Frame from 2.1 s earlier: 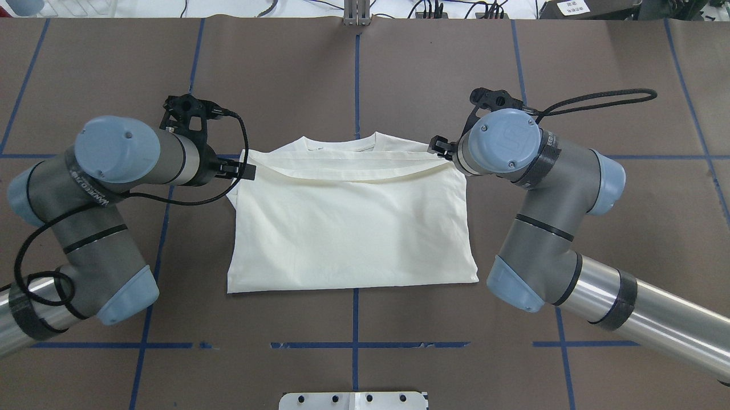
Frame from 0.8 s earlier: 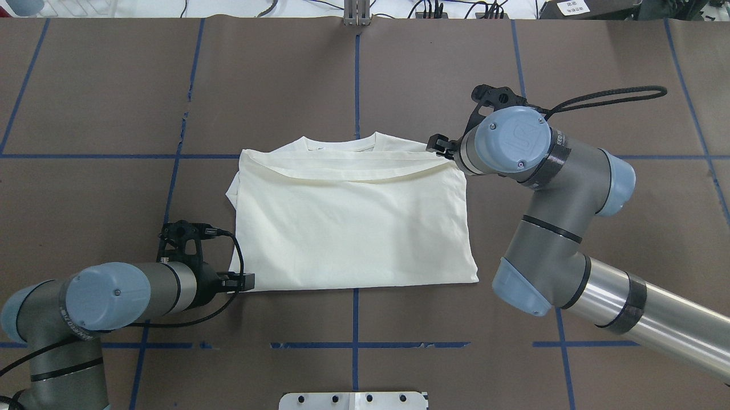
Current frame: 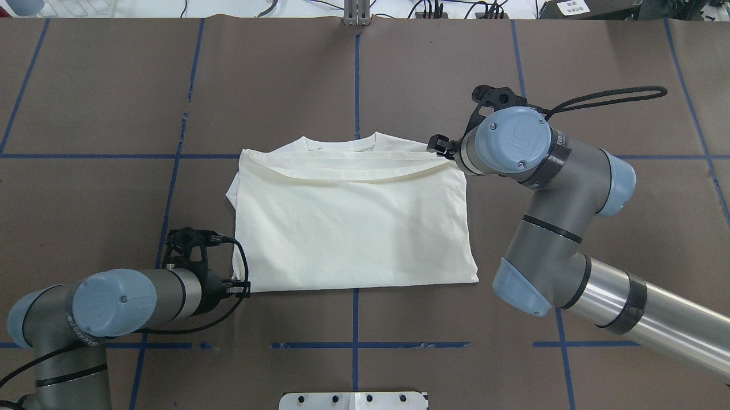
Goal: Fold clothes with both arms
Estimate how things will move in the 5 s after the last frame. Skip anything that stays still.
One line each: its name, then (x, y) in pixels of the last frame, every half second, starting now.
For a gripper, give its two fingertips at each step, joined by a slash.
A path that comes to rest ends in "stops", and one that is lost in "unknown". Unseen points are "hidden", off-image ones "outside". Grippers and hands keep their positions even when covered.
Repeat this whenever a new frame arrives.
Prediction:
white T-shirt: (352, 216) (349, 213) (327, 197) (305, 170) (291, 153) (291, 153) (291, 153) (291, 153) (291, 153) (291, 153) (312, 168)
robot's left gripper: (238, 284)/(244, 285) (233, 269)/(233, 269) (194, 178)/(194, 178) (217, 94)/(217, 94) (197, 61)/(204, 64) (178, 66)/(212, 79) (181, 71)/(218, 84) (188, 80)/(224, 92) (188, 82)/(224, 94) stops
robot's right gripper: (442, 153)/(483, 166) (442, 153)/(483, 167) (442, 152)/(483, 166) (442, 149)/(483, 163) (434, 148)/(475, 163) (386, 140)/(421, 158) (360, 157)/(383, 170) (361, 172)/(380, 182) (364, 177)/(380, 185) (373, 181)/(373, 181) (394, 200)/(394, 200)

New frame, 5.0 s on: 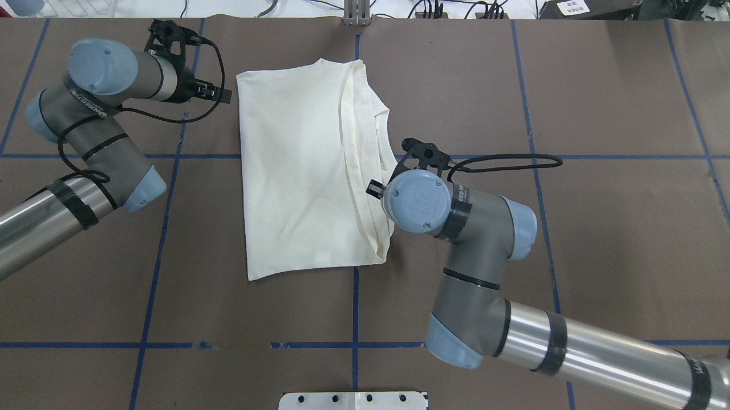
white T-shirt: (314, 169) (350, 198) (364, 207) (364, 207) (364, 207) (364, 207) (364, 207) (370, 209) stops
robot's left gripper: (192, 86)/(228, 97) (197, 89)/(233, 100) (201, 92)/(236, 102) (200, 92)/(236, 103) (201, 94)/(237, 104) (201, 97)/(236, 108) (200, 99)/(235, 109) (202, 101)/(237, 111) (206, 107)/(241, 117) (217, 111)/(253, 118) (249, 185)/(286, 184)
robot's right gripper: (396, 202)/(396, 202) (444, 249)/(444, 249) (434, 257)/(456, 260) (409, 285)/(453, 277) (405, 292)/(437, 281) (413, 293)/(430, 287) (419, 288)/(419, 288) (443, 285)/(443, 285) (449, 296)/(452, 296) (419, 282)/(457, 284) (454, 264)/(493, 275)

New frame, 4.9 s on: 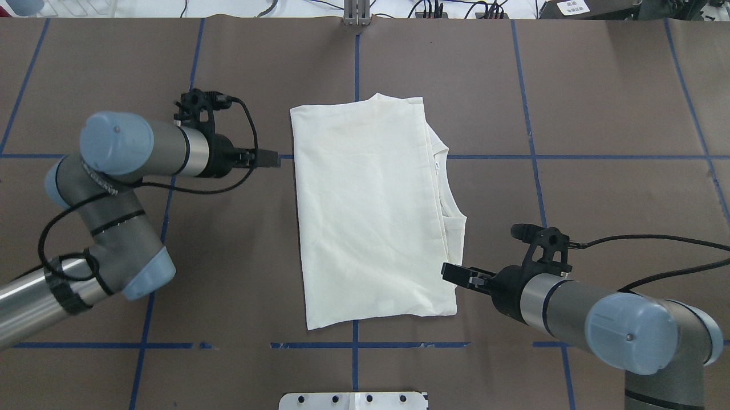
robot's left gripper: (241, 158)/(277, 159) (276, 268)/(315, 259) (295, 320)/(321, 306) (302, 328)/(322, 314) (303, 328)/(323, 315) (304, 328)/(325, 315) (308, 326)/(326, 315) (311, 324)/(324, 315) (311, 323)/(324, 315) (313, 322)/(322, 316) (317, 320)/(318, 319)
robot's right gripper: (440, 270)/(481, 278) (471, 251)/(508, 266) (474, 248)/(511, 264) (474, 248)/(511, 264) (474, 248)/(511, 264) (475, 247)/(512, 263) (475, 246)/(512, 263) (476, 246)/(512, 263) (476, 246)/(513, 262) (477, 244)/(514, 260) (472, 245)/(508, 263)

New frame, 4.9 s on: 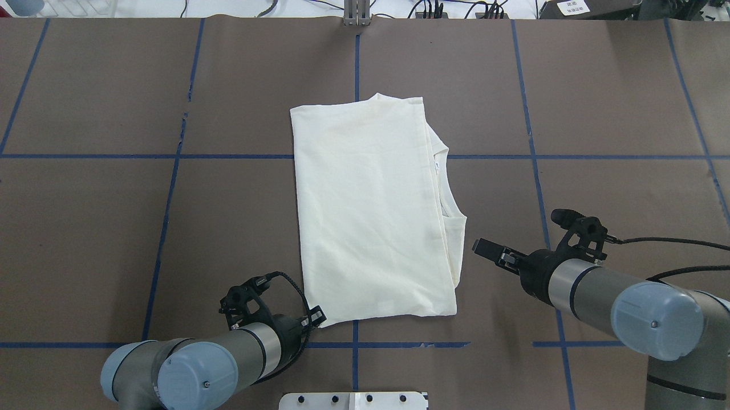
white T-shirt: (373, 212) (373, 212) (373, 212) (373, 212) (373, 212) (373, 212) (373, 214) (371, 251) (364, 270) (362, 257) (361, 243)
robot's left gripper: (317, 319)/(318, 319) (318, 321)/(319, 320) (319, 321)/(320, 321) (321, 323)/(322, 323) (322, 323)/(322, 323) (322, 323)/(323, 323) (326, 322)/(327, 322) (314, 333)/(314, 333) (296, 345)/(297, 345) (296, 268)/(297, 267) (298, 227)/(299, 227)
robot's right gripper: (476, 245)/(512, 262) (444, 248)/(477, 268) (434, 264)/(470, 283) (437, 271)/(470, 287) (438, 271)/(467, 285) (449, 276)/(450, 277) (448, 272)/(449, 273) (449, 302)/(450, 303) (449, 312)/(451, 313) (428, 255)/(429, 256) (431, 221)/(432, 222)

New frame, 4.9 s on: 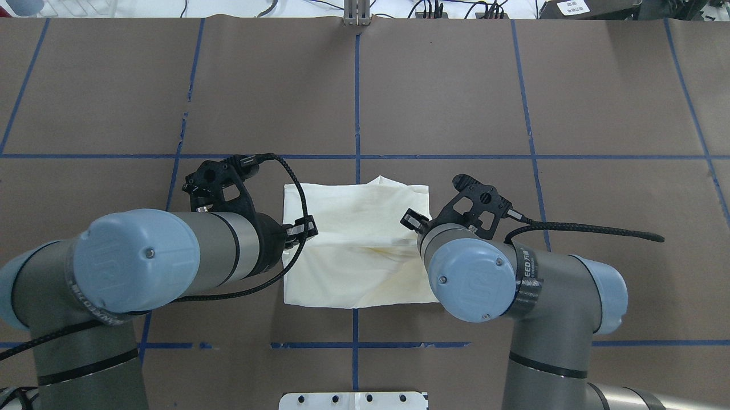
white T-shirt: (360, 245) (363, 238) (366, 236) (367, 235) stops
robot's left gripper: (299, 235)/(300, 234) (298, 212)/(299, 212) (305, 204)/(306, 204) (296, 203)/(317, 199) (286, 202)/(331, 198) (287, 203)/(331, 199) (287, 204)/(332, 200) (287, 204)/(332, 199) (291, 206)/(335, 202) (295, 216)/(331, 228) (301, 227)/(331, 247)
robot's right gripper: (431, 227)/(432, 228) (427, 212)/(428, 213) (429, 208)/(431, 209) (411, 195)/(435, 206) (390, 198)/(433, 212) (390, 236)/(434, 238) (401, 235)/(443, 232) (424, 171)/(464, 168) (436, 113)/(478, 114) (437, 106)/(481, 109) (442, 108)/(485, 111)

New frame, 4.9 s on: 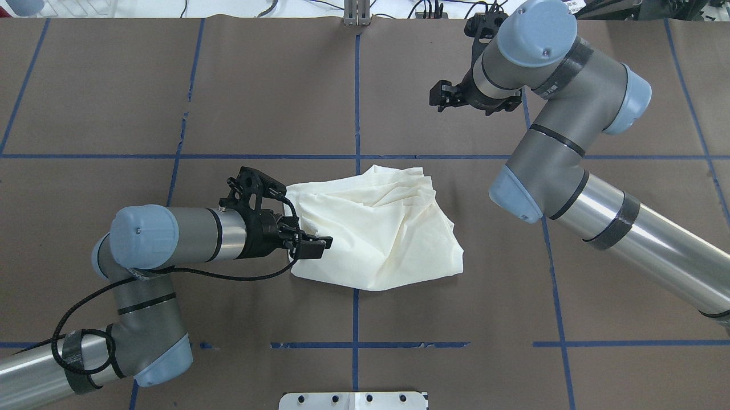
robot's left gripper: (299, 222)/(330, 242) (313, 251)/(341, 274) (320, 277)/(346, 303) (318, 296)/(338, 324) (298, 297)/(315, 323) (295, 269)/(316, 277) (332, 258)/(355, 249) (328, 268)/(352, 259) (326, 269)/(350, 260) (328, 260)/(353, 250) (315, 239)/(341, 228)
robot's right gripper: (441, 108)/(485, 111) (443, 109)/(486, 112) (444, 109)/(487, 112) (448, 111)/(491, 115) (448, 112)/(492, 115) (453, 114)/(496, 117) stops

